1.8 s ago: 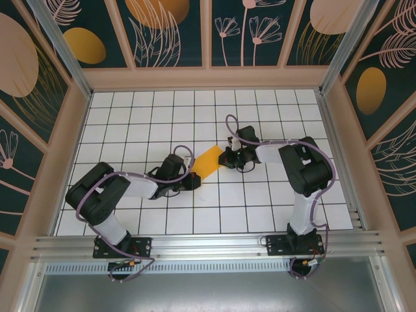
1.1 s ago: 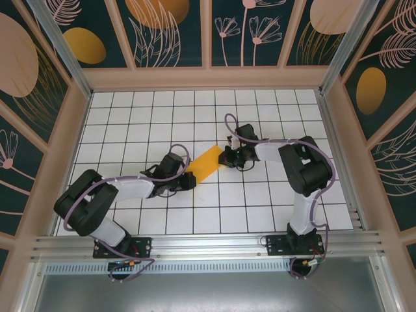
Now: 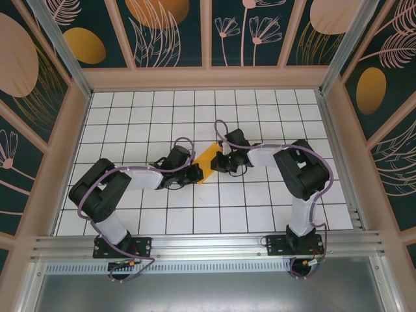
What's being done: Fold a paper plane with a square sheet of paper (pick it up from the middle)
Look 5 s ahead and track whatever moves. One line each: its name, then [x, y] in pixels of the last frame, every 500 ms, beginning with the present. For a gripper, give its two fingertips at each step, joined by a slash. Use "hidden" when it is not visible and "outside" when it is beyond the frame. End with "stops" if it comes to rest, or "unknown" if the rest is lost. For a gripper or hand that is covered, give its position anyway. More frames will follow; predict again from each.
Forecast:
robot's left gripper: [202, 176]/[203, 176] [201, 178]/[202, 178] [202, 177]/[202, 177] [200, 163]/[208, 160] [160, 153]/[173, 144] [149, 153]/[167, 143] [154, 158]/[171, 148] [158, 161]/[174, 151] stops
robot's right gripper: [211, 168]/[212, 168] [216, 163]/[216, 163] [229, 150]/[229, 150] [230, 142]/[232, 143] [198, 162]/[203, 163] [190, 169]/[193, 169] [196, 165]/[206, 164] [200, 166]/[217, 169] [196, 172]/[214, 173] [199, 173]/[215, 173] [204, 173]/[214, 173]

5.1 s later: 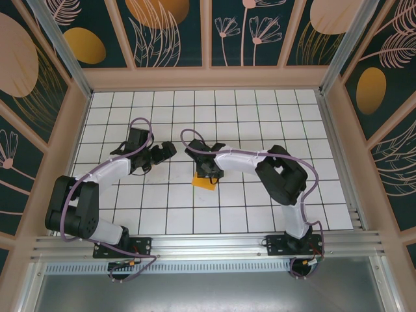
robot's left gripper: [156, 161]/[173, 151] [157, 162]/[174, 152] [157, 165]/[174, 155] [157, 165]/[174, 155] [157, 165]/[174, 155] [163, 165]/[178, 155] [169, 164]/[182, 154] stops
robot's right gripper: [205, 173]/[215, 173] [212, 173]/[222, 171] [204, 176]/[223, 174] [205, 181]/[223, 178] [207, 181]/[223, 178] [209, 179]/[223, 179] [206, 180]/[223, 178] [206, 185]/[224, 179] stops

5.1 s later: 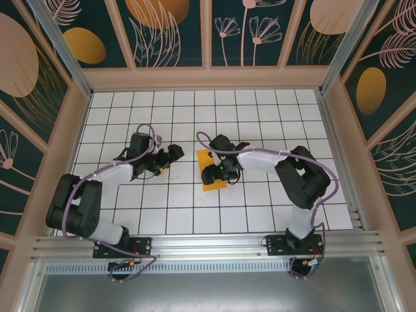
robot's left gripper: [170, 165]/[183, 154] [172, 166]/[185, 156] [176, 171]/[186, 162] [172, 176]/[181, 167] [172, 178]/[181, 168] [172, 177]/[181, 168] [172, 177]/[181, 167] [184, 168]/[191, 161] [197, 167]/[203, 161] [202, 170]/[206, 166] [204, 169]/[207, 166]
robot's right gripper: [208, 183]/[224, 179] [209, 182]/[224, 179] [208, 180]/[222, 178] [202, 188]/[218, 182] [204, 188]/[218, 183] [205, 187]/[219, 183] [206, 186]/[218, 183] [207, 185]/[218, 183] [208, 185]/[218, 183] [207, 184]/[217, 183] [204, 173]/[216, 171]

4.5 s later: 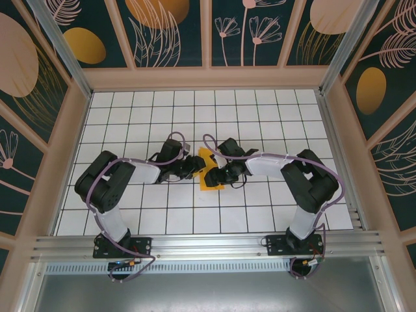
robot's left gripper: [202, 170]/[206, 166] [204, 169]/[207, 166] [204, 169]/[206, 167] [202, 173]/[207, 169] [208, 177]/[212, 174] [210, 175]/[215, 170] [212, 172]/[216, 169] [211, 172]/[214, 169] [210, 172]/[214, 169] [211, 172]/[214, 169] [213, 169]/[216, 166]
robot's right gripper: [207, 184]/[217, 183] [204, 173]/[216, 171] [214, 157]/[219, 158] [215, 158]/[220, 159] [215, 158]/[220, 159] [215, 158]/[220, 159] [213, 157]/[219, 159] [221, 162]/[228, 164] [219, 168]/[225, 170] [220, 170]/[221, 170] [222, 171]/[223, 171]

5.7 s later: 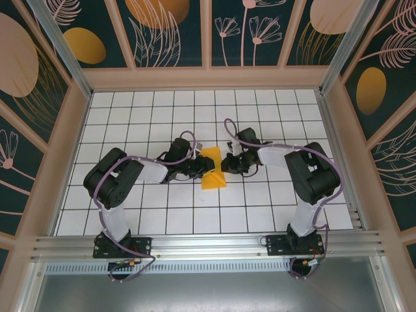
robot's right gripper: [221, 170]/[222, 170] [222, 170]/[223, 170] [222, 170]/[223, 170] [222, 170]/[223, 170] [222, 171]/[223, 171] [222, 171]/[223, 171] [222, 171]/[223, 171] [222, 171]/[223, 171] [221, 170]/[225, 170] [219, 176]/[222, 176] [219, 181]/[221, 182]

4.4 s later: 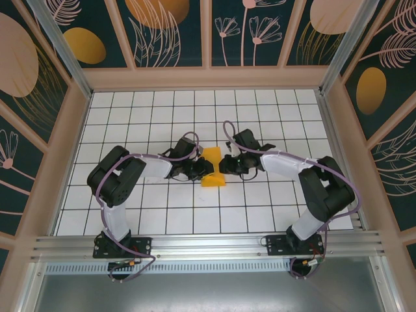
robot's right gripper: [221, 170]/[224, 170] [219, 180]/[221, 181] [220, 183]/[222, 183] [221, 184]/[222, 184] [224, 184]/[226, 184] [220, 180]/[222, 180] [222, 183]/[223, 183] stops

